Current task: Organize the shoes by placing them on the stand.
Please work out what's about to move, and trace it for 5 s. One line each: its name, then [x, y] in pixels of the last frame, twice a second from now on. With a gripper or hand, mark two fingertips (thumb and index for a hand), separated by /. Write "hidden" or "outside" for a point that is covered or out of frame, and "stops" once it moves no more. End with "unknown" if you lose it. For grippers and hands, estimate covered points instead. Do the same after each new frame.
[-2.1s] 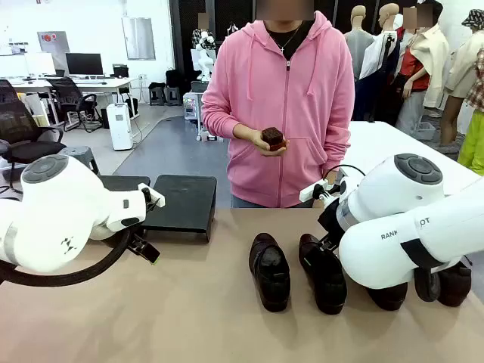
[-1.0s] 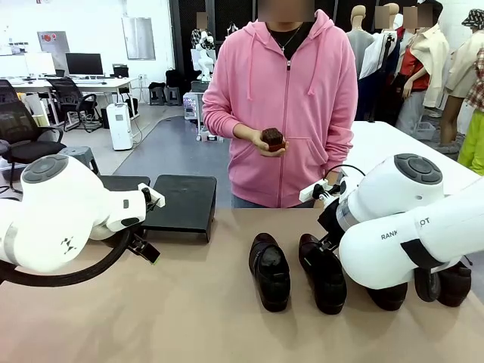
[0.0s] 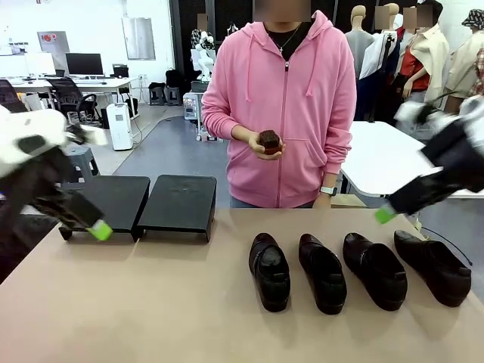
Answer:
black leather shoe: [270, 272] [270, 272] [270, 272] [270, 271] [272, 244] [271, 195] [269, 174] [271, 172] [273, 169] [278, 169] [285, 164]
brown shoe brush: [270, 142] [266, 144] [258, 147] [240, 149] [236, 150] [239, 150] [240, 147] [246, 146] [252, 144] [264, 142] [271, 141]
hand on the left: [264, 150]/[281, 154] [260, 151]/[277, 156] [251, 155]/[268, 160] [231, 157]/[246, 164] [227, 157]/[241, 164] [230, 157]/[245, 163] [234, 154]/[248, 156] [243, 151]/[256, 148] [253, 148]/[264, 139] [262, 144]/[276, 136] [268, 142]/[282, 134]
hand on the right: [314, 214]/[318, 225] [306, 208]/[310, 219] [284, 197]/[289, 212] [278, 247]/[295, 275] [282, 234]/[293, 260] [281, 182]/[290, 209] [281, 160]/[288, 187] [282, 158]/[290, 184] [284, 155]/[293, 181] [291, 154]/[299, 180] [297, 148]/[303, 178]
robot's left gripper: [104, 234]/[76, 224] [22, 192]/outside [29, 197]/[4, 201] stops
robot's right gripper: [408, 212]/[381, 218] outside/[456, 198] outside/[455, 199] [482, 205]/[449, 202] [471, 218]/[436, 214] outside outside/[463, 235] [434, 264]/[396, 263] [438, 262]/[400, 261] [417, 266]/[383, 263] [408, 269]/[376, 265]

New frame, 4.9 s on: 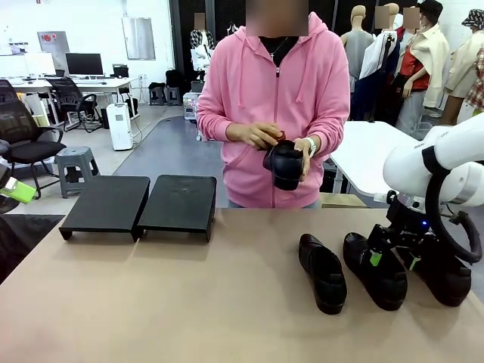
black leather shoe: [285, 164] [286, 163] [282, 162] [277, 162] [272, 173] [268, 201] [268, 262] [269, 273] stops
black leather shoe: [377, 271] [377, 271] [398, 259] [425, 245] [434, 237] [415, 239] [478, 227] hidden hidden hidden [199, 275]
brown shoe brush: [271, 141] [271, 140] [266, 134] [260, 127] [257, 124] [257, 126] [265, 133] [265, 135] [263, 136] [260, 136] [258, 136]
hand on the left: [268, 142]/[282, 135] [267, 141]/[280, 133] [261, 134]/[274, 131] [254, 125]/[267, 127] [251, 120]/[263, 126] [251, 122]/[263, 129] [258, 129]/[268, 138] [259, 132]/[270, 141] [256, 131]/[267, 140] [254, 130]/[265, 139] [252, 131]/[264, 139]
hand on the right: [296, 148]/[303, 178] [297, 146]/[304, 177] [293, 146]/[300, 176] [289, 147]/[296, 176] [285, 159]/[292, 186] [281, 188]/[289, 213] [281, 254]/[288, 281] [284, 259]/[293, 282] outside outside outside
robot's right gripper: [407, 268]/[375, 264] [400, 274]/[380, 271] [394, 272]/[391, 271] [435, 258]/[433, 258] [471, 252]/[469, 251] [443, 245]/[441, 245] outside outside [458, 220]/[456, 219] [268, 255]/[266, 255] [216, 290]/[214, 289]

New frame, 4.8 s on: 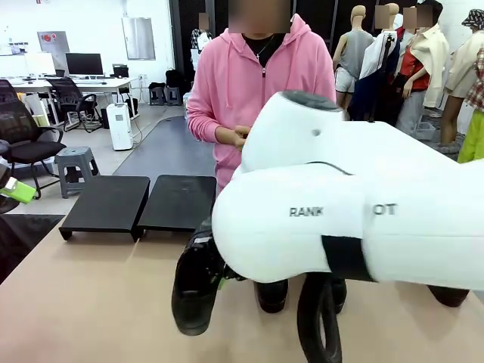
black leather shoe: [324, 274] [324, 274] [324, 274] [324, 274] [324, 273] [328, 253] [338, 204] [304, 161] [290, 152] [291, 152] [294, 151]
black leather shoe: [199, 275] [200, 275] [191, 292] [186, 307] [186, 313] stops
brown shoe brush: [258, 136] [259, 137] [273, 136] [280, 136] [277, 138] [273, 140] hidden [264, 128] [257, 127] [259, 125] [262, 123]
hand on the left: [252, 130]/[263, 138] [253, 132]/[265, 139] [268, 133]/[279, 140] [276, 134]/[288, 142] [272, 136]/[284, 145] [264, 137]/[276, 145] [258, 134]/[270, 142] [257, 127]/[269, 134] [251, 126]/[263, 131] [254, 122]/[264, 127] [259, 118]/[268, 124]
hand on the right: outside outside outside [326, 222]/[331, 233] [336, 249]/[345, 267] [339, 247]/[353, 273] [350, 194]/[361, 219] [315, 145]/[326, 170] [301, 135]/[311, 162] [302, 134]/[313, 163] [304, 133]/[316, 164]
robot's right gripper: [218, 285]/[216, 284] [219, 284]/[217, 284] [215, 302]/[213, 301] [197, 307]/[192, 306] [203, 307]/[179, 300] [215, 301]/[175, 289] [230, 289]/[189, 279] [204, 313]/[158, 320] [257, 273]/[213, 269] [390, 242]/[358, 217] [431, 262]/[433, 232]

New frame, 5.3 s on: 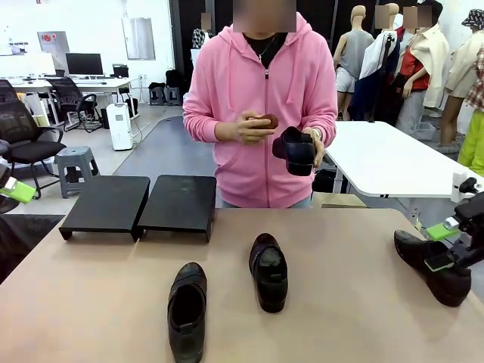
black leather shoe: [296, 150] [310, 147] [314, 143] [315, 140] [316, 139] [315, 138] [315, 137] [312, 136] [312, 136] [311, 133] [310, 131]
brown shoe brush: [265, 122] [288, 126] [295, 124] [295, 122] [295, 120] [295, 120] [295, 119] [300, 119] [298, 118] [296, 115] [296, 113]
hand on the left: [262, 116]/[270, 122] [285, 121]/[298, 118] [293, 120]/[307, 115] [294, 117]/[309, 112] [295, 116]/[310, 111] [294, 115]/[308, 111] [292, 114]/[306, 109] [293, 113]/[307, 108] [292, 113]/[305, 107] [291, 110]/[303, 105] [291, 108]/[304, 103]
hand on the right: [305, 132]/[318, 165] [320, 129]/[332, 163] [325, 125]/[335, 160] [327, 123]/[337, 157] [328, 121]/[337, 157] [327, 121]/[336, 156] [328, 119]/[336, 155] [327, 118]/[332, 154] [327, 118]/[331, 154] [327, 117]/[331, 152] [326, 114]/[330, 149]
robot's left gripper: [29, 196]/[3, 201] [29, 196]/[3, 201] [29, 196]/[3, 201] [44, 200]/[15, 203] [214, 247]/[171, 235] [229, 244]/[185, 233] [240, 281]/[194, 279] [228, 304]/[185, 306] [225, 314]/[186, 320] [216, 319]/[194, 322] [202, 321]/[200, 321]

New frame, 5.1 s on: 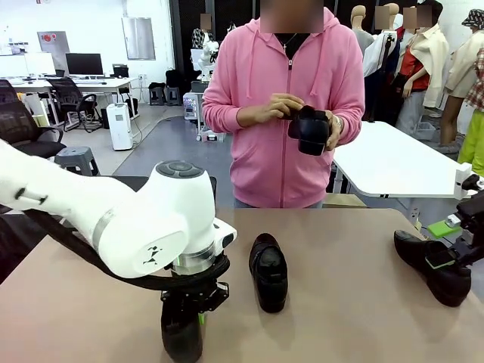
black leather shoe: [184, 312] [156, 318] [152, 310] [140, 244] [137, 200] [145, 195] [151, 193] [162, 195] [166, 196] stops
robot's left gripper: [201, 320]/[199, 320] [178, 318]/[176, 317] [173, 320]/[171, 319] [155, 235]/[153, 235] [148, 196]/[146, 196] [150, 198]/[148, 198] [159, 194]/[157, 194] [171, 197]/[169, 197] [177, 195]/[161, 192] [185, 202]/[156, 198] [157, 186]/[126, 200]

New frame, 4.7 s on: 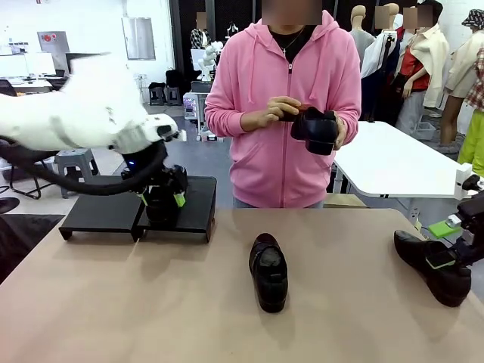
black leather shoe: [316, 130] [314, 129] [314, 132] [314, 133] [312, 134] [309, 136] [307, 137] [310, 140] [311, 141] [312, 140] [309, 137]
hand on the right: [335, 115]/[338, 148] [332, 113]/[335, 147] [331, 115]/[335, 150] [330, 116]/[334, 150] [327, 116]/[332, 151] [323, 118]/[329, 152] [322, 119]/[327, 154] [323, 122]/[329, 158] [325, 123]/[331, 159] [325, 122]/[331, 157] [324, 119]/[330, 154]
robot's left gripper: [181, 201]/[151, 201] [142, 201]/[113, 223] [122, 204]/[104, 229] [127, 207]/[109, 230] stops
robot's right gripper: [432, 263]/[433, 233] [432, 263]/[433, 233] [432, 263]/[434, 233] [432, 263]/[434, 233] [432, 263]/[434, 233] [419, 273]/[410, 252] [442, 265]/[412, 267] [443, 267]/[414, 269] [446, 253]/[416, 254] [440, 253]/[411, 255] [440, 259]/[412, 262]

